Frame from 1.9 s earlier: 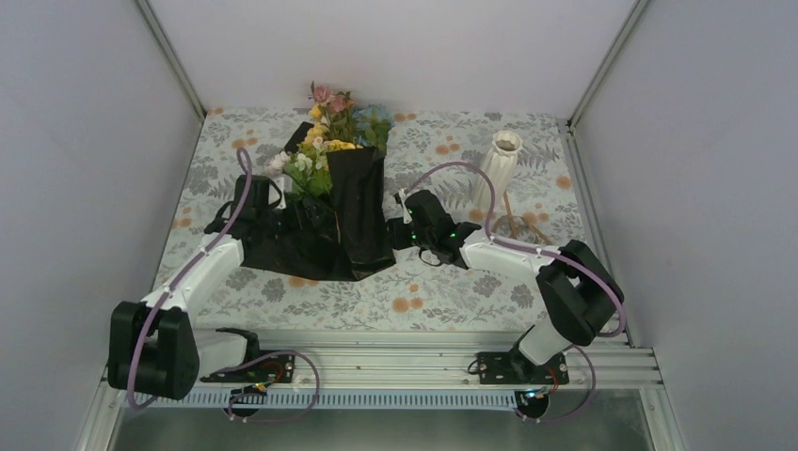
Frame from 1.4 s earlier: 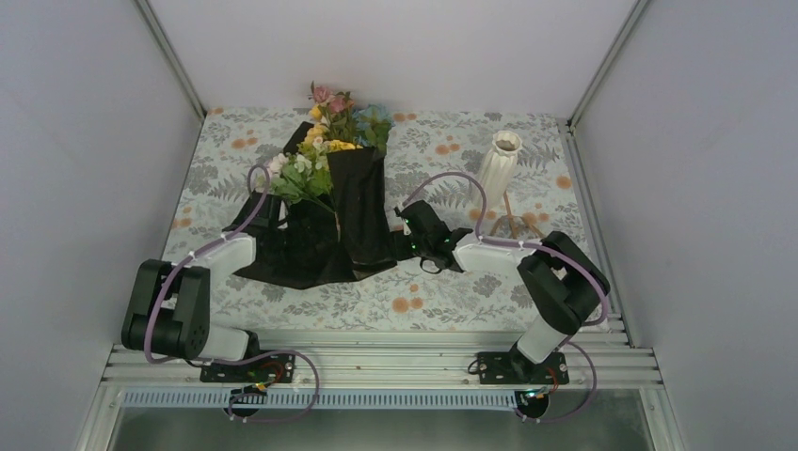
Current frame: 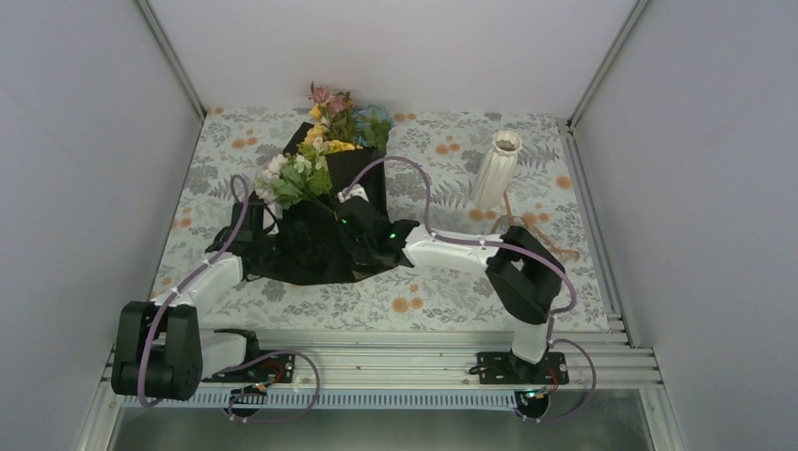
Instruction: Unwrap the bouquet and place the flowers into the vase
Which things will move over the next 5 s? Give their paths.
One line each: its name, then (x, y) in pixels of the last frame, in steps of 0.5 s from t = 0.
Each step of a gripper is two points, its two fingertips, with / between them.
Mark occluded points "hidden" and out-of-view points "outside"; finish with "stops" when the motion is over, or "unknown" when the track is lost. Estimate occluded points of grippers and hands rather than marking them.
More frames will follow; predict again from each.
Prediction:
black wrapping paper: (322, 227) (322, 227) (323, 228) (329, 221) (334, 216) (335, 216) (335, 216) (335, 217) (334, 218) (335, 220) (345, 223)
robot's left gripper: (289, 248)/(317, 234) (288, 254)/(316, 239) (286, 255)/(314, 240) (282, 250)/(311, 235) (278, 249)/(306, 231) (274, 249)/(304, 231) (290, 235)/(318, 223) (328, 236)/(354, 231) (353, 251)/(373, 252) (365, 257)/(379, 264) (348, 215)/(374, 223)
robot's right gripper: (336, 225)/(356, 218) (341, 214)/(346, 212) (373, 196)/(374, 196) (431, 182)/(432, 182) (447, 196)/(447, 196) (448, 200)/(451, 200) (442, 189)/(456, 190) (439, 179)/(459, 180) (423, 185)/(438, 184) (395, 219)/(398, 219) (397, 275)/(399, 274)

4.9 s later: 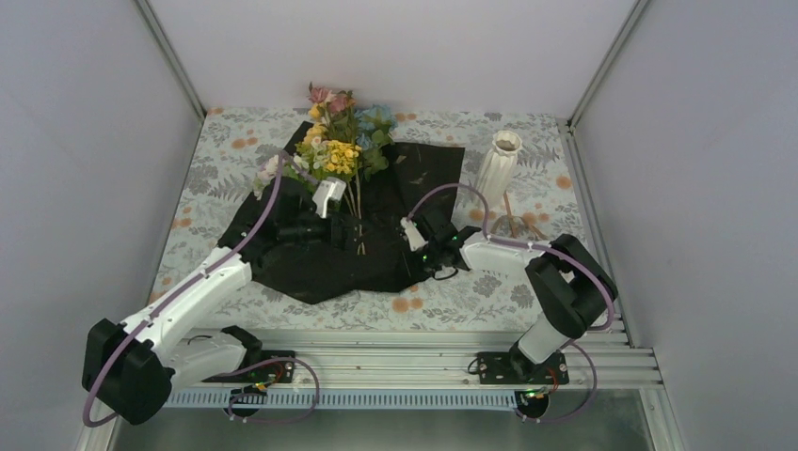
robot's left gripper: (353, 221)/(376, 229) (321, 212)/(353, 213) (301, 220)/(333, 215) (278, 195)/(316, 196) (268, 200)/(308, 204) stops
robot's right gripper: (396, 270)/(398, 270) (408, 273)/(410, 273) (413, 270)/(419, 269) (394, 219)/(407, 217) (391, 190)/(401, 189) (402, 195)/(412, 195) (373, 180)/(382, 179) (354, 180)/(363, 178) (356, 182)/(361, 181) (361, 180)/(363, 179) (366, 172)/(368, 172)

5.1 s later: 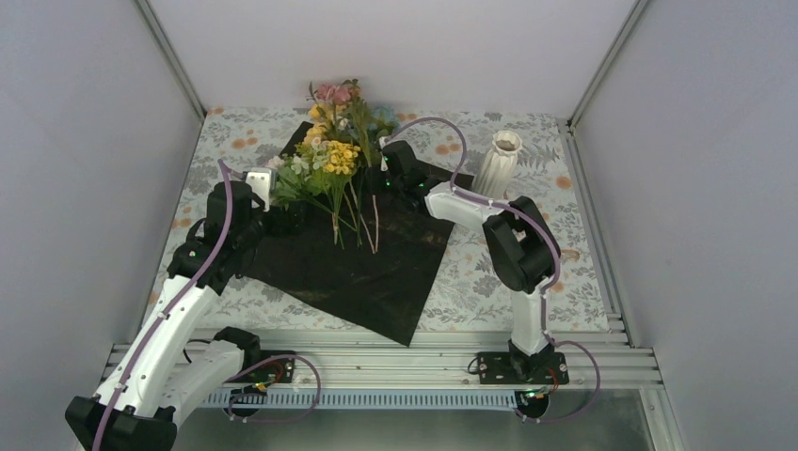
pink and orange rose stem: (358, 141) (366, 125) (362, 100) (357, 104) (358, 107) (370, 107) (402, 86) (474, 54) (545, 26) (550, 35) (527, 68)
robot's left gripper: (264, 199)/(305, 202) (268, 198)/(308, 203) (307, 202)/(331, 210) (345, 207)/(355, 215) (352, 216)/(353, 216) (354, 220)/(355, 221) (336, 209)/(357, 235) (312, 203)/(344, 224) (306, 202)/(339, 222) stops
robot's right gripper: (369, 172)/(371, 172) (374, 157)/(375, 157) (369, 150)/(371, 150) (344, 163)/(347, 163) (346, 170)/(352, 168) (359, 167)/(360, 166) (386, 147)/(388, 146) (462, 99)/(464, 99) (534, 59)/(536, 59) (536, 71)/(538, 71) (520, 99)/(522, 99)

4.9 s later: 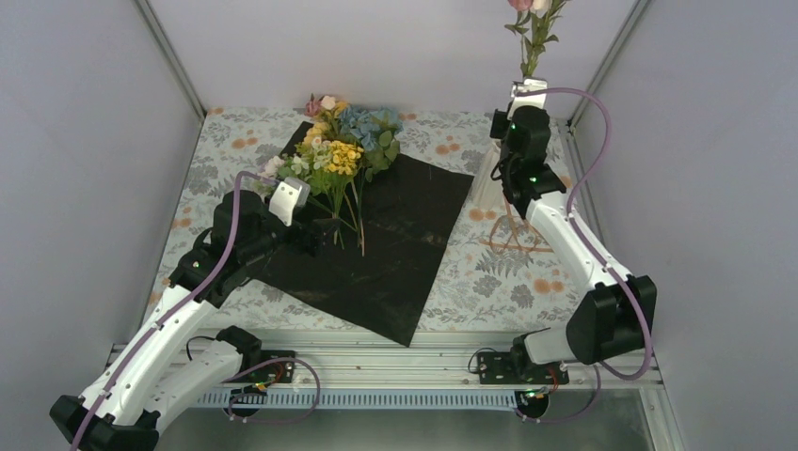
pink and orange rose stem: (529, 65) (515, 97) stops
yellow flower stem: (338, 174) (338, 174) (338, 174) (338, 174) (338, 174) (336, 174) (330, 174) (319, 172) (309, 171) stops
robot's left gripper: (306, 202)/(339, 222) (306, 202)/(339, 222) (303, 201)/(338, 220) (300, 199)/(338, 209) (312, 188)/(347, 191) (341, 176)/(367, 177) (358, 184)/(379, 187) (337, 178)/(352, 179) (326, 178)/(340, 178) (342, 172)/(356, 171) (347, 179)/(356, 178)
robot's right gripper: (522, 97)/(524, 97) (511, 115)/(518, 116) (507, 118)/(525, 122) (488, 122)/(528, 129) (464, 151)/(503, 153) (455, 160)/(492, 158) stops

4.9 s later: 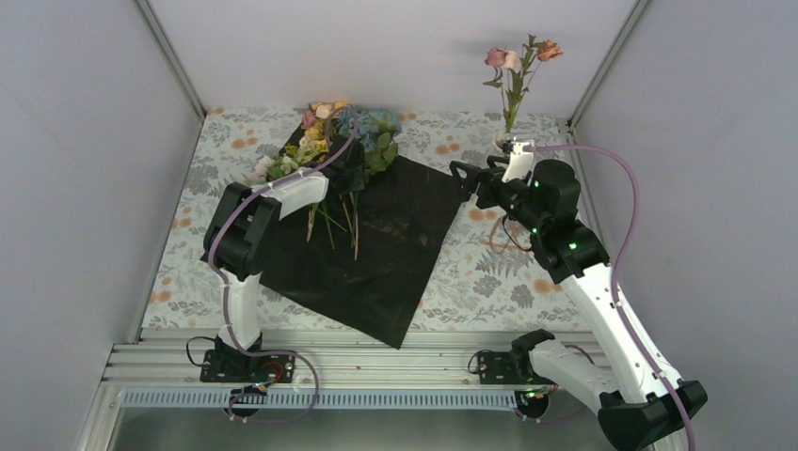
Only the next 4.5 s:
blue hydrangea stem: (367, 156) (366, 155) (366, 154) (368, 154) (367, 154) (364, 151) (371, 138) (379, 132) (403, 125) (410, 125)
robot's left gripper: (347, 178)/(356, 177) (345, 179)/(353, 178) (347, 176)/(353, 175) (349, 172)/(361, 171) (354, 170)/(367, 171) (361, 175)/(363, 175) (369, 158)/(369, 158) (372, 157)/(373, 157) (394, 161)/(394, 161) (400, 162)/(400, 163)
robot's right gripper: (451, 164)/(487, 158) (451, 164)/(487, 158) (450, 165)/(486, 159) (450, 165)/(487, 158) (451, 164)/(487, 158) (450, 164)/(487, 158) (448, 167)/(484, 160) (433, 168)/(463, 165) (394, 156)/(418, 163) (384, 144)/(409, 155)

